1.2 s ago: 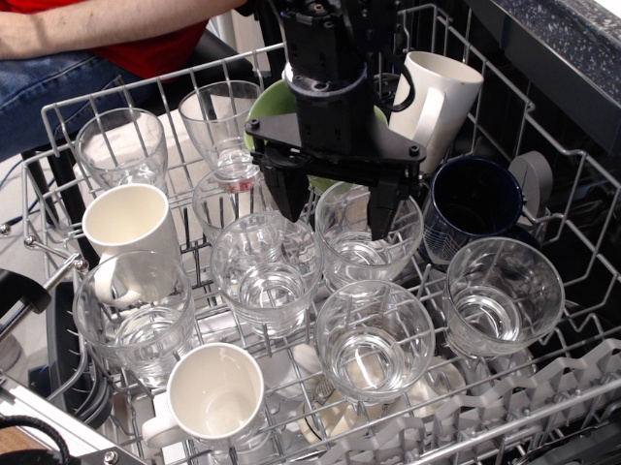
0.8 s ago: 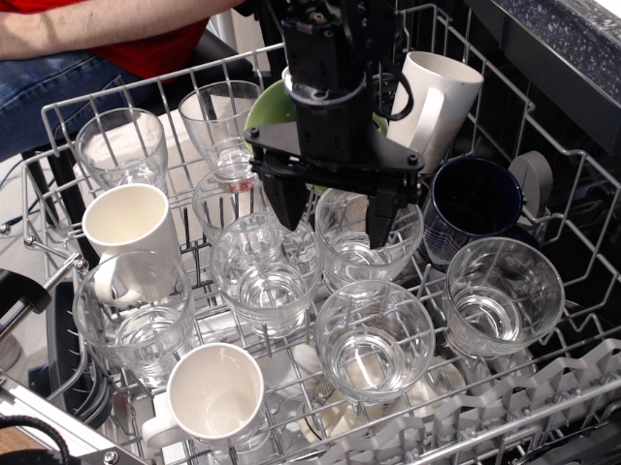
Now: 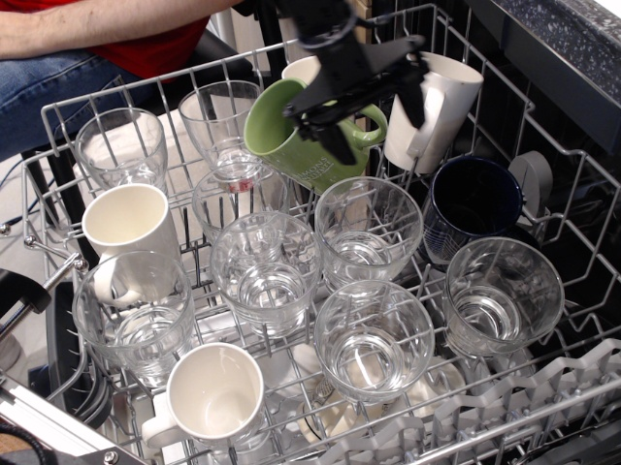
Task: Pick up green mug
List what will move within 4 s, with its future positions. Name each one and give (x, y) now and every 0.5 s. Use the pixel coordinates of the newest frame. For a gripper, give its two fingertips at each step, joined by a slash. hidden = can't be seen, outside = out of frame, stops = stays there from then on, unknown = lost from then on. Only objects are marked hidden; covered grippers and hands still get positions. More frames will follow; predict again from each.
green mug: (312, 137) (312, 137) (312, 137) (312, 137) (312, 137) (314, 137) (323, 135) (338, 128) (346, 123)
robot gripper: (350, 164)/(419, 128) (327, 116)/(386, 77) (301, 84)/(358, 48) (281, 94)/(335, 62) (284, 118)/(331, 87) (299, 130)/(337, 104) (318, 117)/(343, 102) (336, 101)/(354, 94) (346, 91)/(360, 89)

